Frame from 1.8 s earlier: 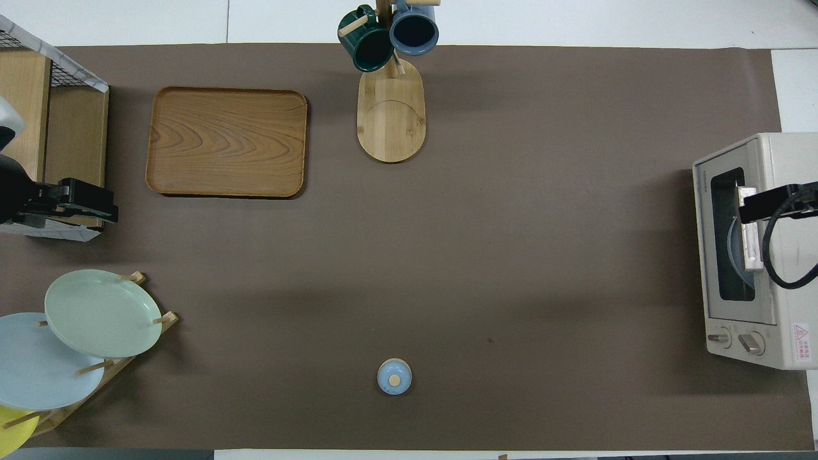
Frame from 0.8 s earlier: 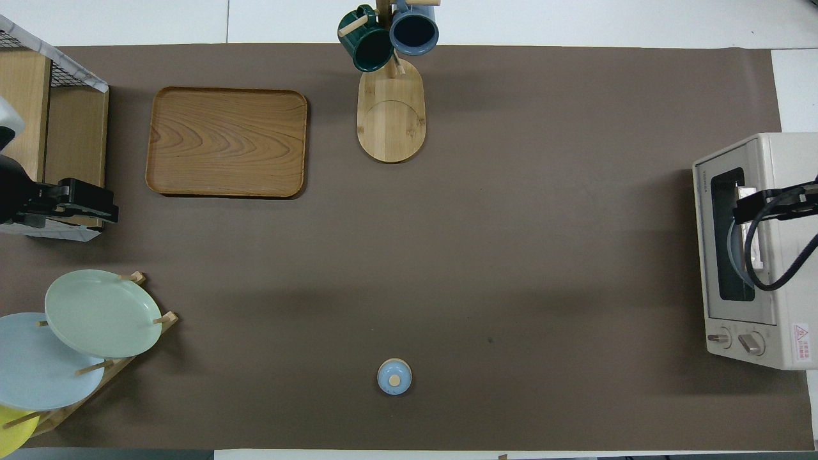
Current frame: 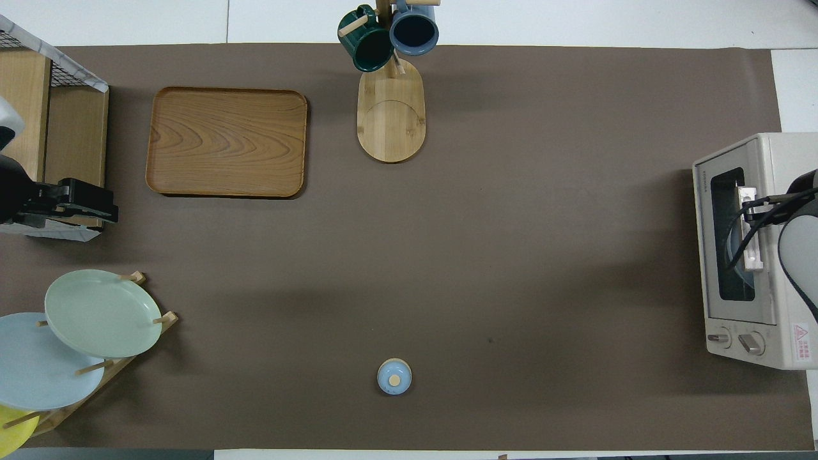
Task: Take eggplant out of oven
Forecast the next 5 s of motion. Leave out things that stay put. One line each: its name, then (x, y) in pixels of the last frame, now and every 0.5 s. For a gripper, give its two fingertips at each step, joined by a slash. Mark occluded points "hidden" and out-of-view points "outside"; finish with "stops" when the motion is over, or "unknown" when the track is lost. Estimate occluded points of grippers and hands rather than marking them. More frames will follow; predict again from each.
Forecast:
toaster oven door: (734, 233) (725, 233) (703, 233) (678, 236) (665, 239) stops
light blue plate: (769, 243) hidden hidden hidden (769, 243) (769, 243) hidden (732, 239) (726, 237) (639, 225) (499, 223)
robot's right gripper: (757, 223)/(756, 223) (743, 225)/(742, 225) (687, 227)/(686, 226) (636, 230)/(636, 230) (613, 232)/(613, 232) (581, 222)/(579, 222) (674, 232)/(636, 226) (690, 239)/(662, 236) (680, 248)/(677, 248) (610, 229)/(608, 229) (433, 233)/(431, 233)

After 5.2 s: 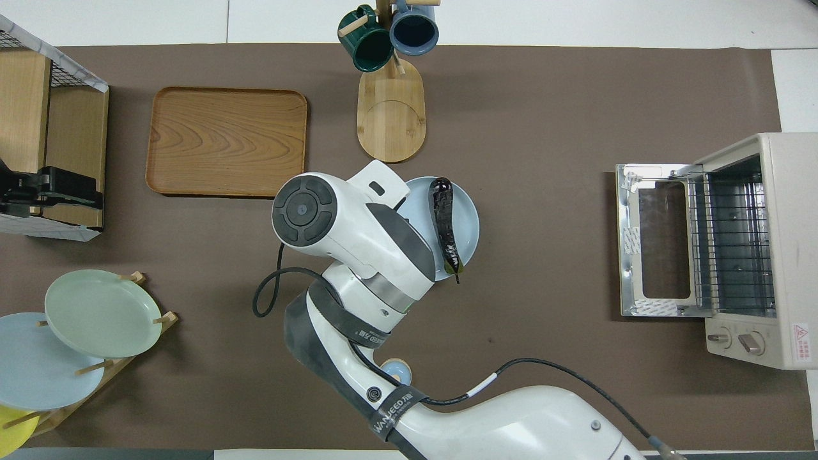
toaster oven door: (662, 240) (662, 240) (662, 240) (662, 240) (662, 240) (662, 240) (662, 240) (703, 234) (730, 233) stops
light blue plate: (428, 229) (413, 237) (397, 245) stops
dark purple eggplant: (445, 226) (423, 237) (402, 247) (394, 247) (394, 247) (394, 247) (394, 247) (384, 240) (278, 174) (215, 141) (209, 136)
robot's left gripper: (94, 200)/(24, 207) (78, 195)/(10, 205) (85, 192)/(17, 202) (116, 186)/(48, 192) (290, 197)/(232, 204) (401, 215)/(355, 220) (411, 232)/(373, 235) (396, 230)/(381, 231) (299, 152)/(282, 155) (225, 126)/(210, 128) (223, 120)/(200, 123)
robot's right gripper: (382, 232)/(381, 232) (361, 243)/(360, 243) (346, 237)/(339, 236) (446, 204)/(429, 201) (569, 213)/(553, 211) (608, 242)/(603, 241) (614, 242)/(614, 242) (672, 234)/(671, 235) (754, 231)/(750, 232) (763, 213)/(728, 218) (782, 205)/(715, 215)

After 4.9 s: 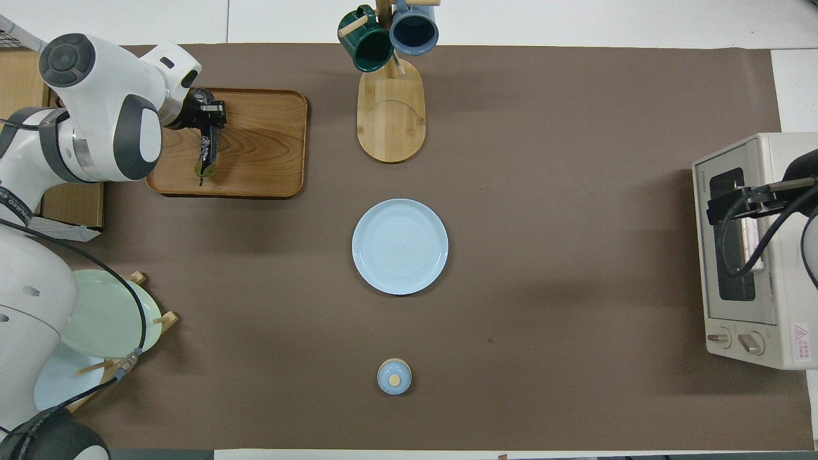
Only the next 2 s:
robot's left gripper: (217, 120)/(202, 122) (218, 110)/(173, 116) (115, 123)/(53, 133) (84, 203)/(12, 214) (101, 212)/(32, 222)
robot's right gripper: (782, 210)/(715, 218) (798, 204)/(727, 214) (790, 205)/(721, 214) (793, 204)/(723, 213) (813, 206)/(740, 215)

